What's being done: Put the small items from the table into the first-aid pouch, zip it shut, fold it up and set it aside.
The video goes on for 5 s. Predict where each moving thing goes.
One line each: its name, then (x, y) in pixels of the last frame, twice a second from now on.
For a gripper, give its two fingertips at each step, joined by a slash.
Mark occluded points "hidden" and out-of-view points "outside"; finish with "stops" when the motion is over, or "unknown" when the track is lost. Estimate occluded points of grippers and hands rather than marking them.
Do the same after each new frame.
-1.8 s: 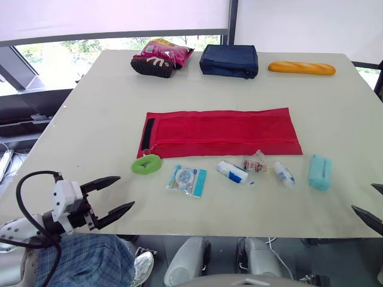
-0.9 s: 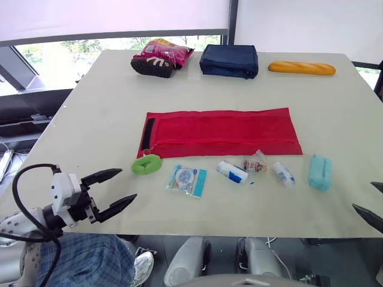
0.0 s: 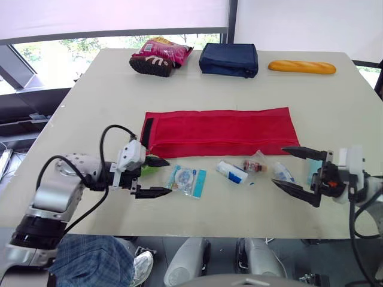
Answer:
clear and blue tape packet: (187, 181) (187, 181) (186, 181) (187, 180) (191, 178) (196, 175) (199, 174) (194, 162) (201, 138) (229, 125) (238, 123)
left gripper: (170, 164)/(172, 190) (181, 168)/(179, 198) (180, 172)/(181, 192) (173, 173)/(178, 185) (170, 172)/(179, 179) (182, 170)/(188, 173) (193, 168)/(194, 169) (188, 158)/(189, 159) (195, 134)/(196, 135) (221, 120)/(222, 122) (229, 119)/(230, 121)
right gripper: (271, 179)/(281, 149) (263, 175)/(275, 145) (259, 169)/(270, 138) (256, 166)/(268, 135) (253, 167)/(265, 136) (252, 169)/(264, 138) (253, 170)/(264, 138) (252, 169)/(264, 138) (244, 153)/(257, 132) (227, 129)/(238, 124) (229, 122)/(233, 121)

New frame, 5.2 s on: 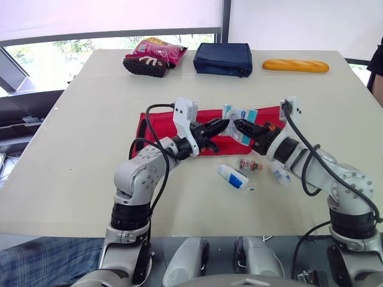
red first-aid pouch: (214, 133) (212, 133) (212, 133) (212, 133) (237, 130) (252, 129) (263, 128) (266, 127) stops
green donut zipper charm: hidden (139, 166) (139, 166) (139, 166) (169, 167) (185, 169) (197, 168) (202, 169) (206, 170) (206, 172) (212, 168)
clear and blue tape packet: (238, 124) (247, 129) (250, 130) (254, 131) (242, 136) (220, 145) (227, 150) (232, 144) (223, 137) (218, 135) (218, 134)
teal tissue pack: hidden (315, 170) hidden hidden (315, 169) (312, 167) (310, 167) stops
left gripper: (229, 120)/(230, 121) (191, 118)/(208, 132) (176, 127)/(186, 136) (162, 137)/(164, 141) (187, 133)/(189, 135) (205, 138)/(205, 140) (220, 138)/(220, 139) (225, 136)/(226, 138) (225, 134)/(225, 136) (223, 134)/(224, 136) (221, 129)/(222, 130)
right gripper: (233, 121)/(236, 120) (244, 125)/(247, 124) (247, 127)/(249, 126) (251, 130)/(252, 128) (239, 132)/(242, 131) (218, 141)/(221, 140) (226, 146)/(229, 145) (227, 140)/(230, 138) (223, 134)/(225, 133) (218, 134)/(221, 133) (217, 132)/(219, 130)

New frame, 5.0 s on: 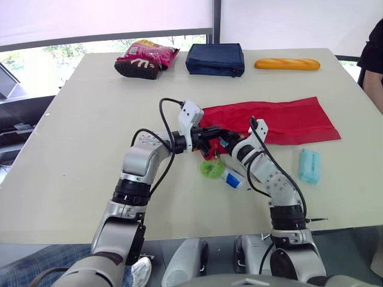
red first-aid pouch: (264, 124) (264, 126) (264, 126) (264, 126) (261, 126) (255, 125) (249, 123) (247, 123) (242, 124) (231, 129) (218, 133)
green donut zipper charm: (212, 168) (215, 165) (215, 165) (215, 165) (215, 165) (213, 165) (211, 166) (205, 159) (202, 160) (193, 160) (176, 166)
clear and blue tape packet: (218, 134) (216, 136) (215, 136) (214, 137) (210, 137) (205, 134) (200, 132) (194, 132) (191, 133) (180, 136) (166, 139)
left gripper: (221, 129)/(222, 130) (220, 130)/(220, 132) (219, 132)/(220, 133) (220, 135)/(220, 136) (219, 137)/(220, 139) (216, 135)/(217, 137) (214, 134)/(214, 136) (202, 138)/(203, 139) (198, 139)/(199, 141) (186, 143)/(186, 145) (164, 146)/(169, 154)
right gripper: (217, 132)/(219, 130) (215, 136)/(218, 134) (220, 136)/(223, 134) (225, 139)/(227, 137) (217, 139)/(219, 137) (212, 134)/(214, 131) (207, 130)/(209, 127) (206, 130)/(208, 128) (213, 136)/(215, 134) (211, 148)/(212, 146) (257, 168)/(274, 150)

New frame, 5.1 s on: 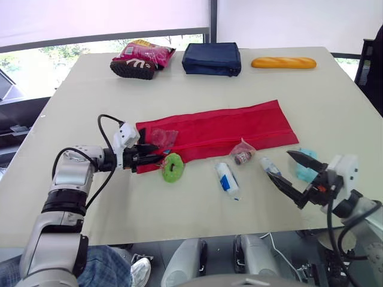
red first-aid pouch: (215, 133) (221, 133) (224, 133) (226, 133) (223, 132) (216, 133) (210, 141) (215, 142) (215, 142) (215, 142) (217, 145)
green donut zipper charm: (173, 167) (175, 165) (177, 164) (179, 163) (177, 161) (169, 163) (157, 170) (163, 175) (163, 175) (163, 175) (166, 180)
clear and blue tape packet: (163, 139) (169, 137) (172, 136) (174, 136) hidden hidden hidden hidden hidden hidden hidden
white bandage roll with blue label: (227, 179) (232, 178) (234, 178) (235, 178) (235, 178) (234, 178) (234, 178) (235, 178) (235, 174) (236, 170) (229, 162)
corked vial in clear bag: (243, 154) (248, 154) (251, 154) (252, 154) (252, 154) (252, 155) (253, 157) (254, 158) (253, 159) (253, 159) hidden
small white wrapped bottle: (271, 169) (276, 171) (278, 172) (280, 172) (280, 172) (278, 172) (277, 171) (278, 171) (278, 171) (278, 171) hidden
teal tissue pack: (307, 165) (312, 168) (314, 169) (316, 169) (316, 169) (314, 169) stops
left gripper: (160, 147)/(166, 156) (156, 139)/(163, 158) (190, 132)/(194, 153) (219, 131)/(220, 147) (220, 135)/(221, 142) (212, 139)/(213, 142) (204, 143)/(206, 148) (209, 143)/(213, 148) (209, 143)/(213, 147) (209, 142)/(213, 146) (212, 144)/(215, 148)
right gripper: (266, 172)/(287, 151) (288, 177)/(309, 155) (298, 179)/(322, 156) (304, 179)/(331, 155) (306, 181)/(334, 157) (305, 187)/(331, 163) (305, 193)/(330, 167) (243, 191)/(265, 171) (240, 187)/(256, 175) (236, 182)/(247, 178) (228, 170)/(236, 167)

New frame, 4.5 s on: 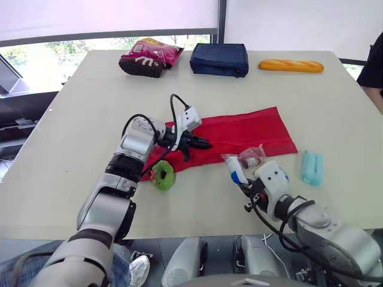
red first-aid pouch: (215, 142) (217, 145) (220, 149) (221, 150) (220, 148) (219, 146) (219, 144) (219, 143) (220, 142) stops
green donut zipper charm: (163, 175) (166, 180) (170, 184) (172, 186) (172, 185) (170, 182) (168, 180) (167, 178) (168, 178) stops
clear and blue tape packet: hidden hidden hidden (167, 160) (166, 158) (165, 156) (164, 154) (164, 152) (165, 152) stops
white bandage roll with blue label: (236, 170) (229, 162) (221, 153) (213, 145) (208, 139) (208, 137) (208, 136) (208, 135) (209, 135) stops
corked vial in clear bag: (253, 159) hidden hidden hidden hidden hidden hidden (259, 169) (260, 169) stops
small white wrapped bottle: (278, 171) hidden hidden hidden hidden hidden hidden (288, 184) (290, 185) (292, 186) (293, 185)
right gripper: (236, 182)/(247, 178) (228, 170)/(236, 167) (219, 158)/(226, 155) (210, 149)/(215, 146) (205, 150)/(212, 143) (227, 163)/(239, 149) (282, 186)/(301, 167) (327, 206)/(352, 183) (332, 213)/(357, 188) (305, 207)/(328, 188) (292, 197)/(306, 189)

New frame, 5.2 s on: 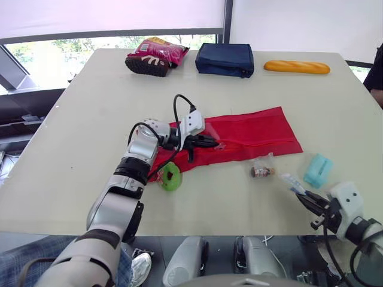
red first-aid pouch: (223, 142) (224, 142) (224, 142) (223, 143) (240, 142) (234, 141) (231, 141) (229, 141) (228, 141) (230, 141) (232, 141)
green donut zipper charm: (171, 176) (171, 178) (171, 179) (171, 181) (191, 192) (188, 189) (185, 187) (183, 185) stops
clear and blue tape packet: (168, 151) (169, 152) (169, 152) (170, 154) (185, 159) (180, 156) (178, 155) (176, 154) (175, 152) (176, 152) (178, 152)
white bandage roll with blue label: (212, 135) (214, 136) (215, 136) (214, 136) (223, 137) (219, 135) (217, 134) (216, 134) (215, 133) (217, 133) (221, 133)
small white wrapped bottle: (294, 185) (250, 160) (232, 143) (226, 137) (236, 138) (229, 136) (227, 136) (227, 136) (226, 137) (228, 137) (232, 138)
teal tissue pack: (319, 171) (316, 169) (315, 169) (314, 168) (312, 168) (311, 166) (311, 166) (312, 167) (314, 168) stops
left gripper: (216, 139)/(220, 144) (218, 140)/(222, 145) (219, 141)/(223, 145) (219, 140)/(223, 144) (229, 142)/(232, 147) (226, 138)/(229, 143) (224, 138)/(228, 142) (222, 138)/(226, 143) (221, 139)/(224, 143) (223, 139)/(227, 143) (227, 139)/(231, 143)
right gripper: (296, 194)/(305, 191) (252, 168)/(260, 164) (233, 150)/(238, 147) (225, 145)/(230, 142) (233, 147)/(239, 144) (224, 146)/(230, 141) (219, 148)/(229, 142) (276, 176)/(293, 161) (348, 210)/(373, 185) (324, 204)/(341, 176) (280, 190)/(284, 164)

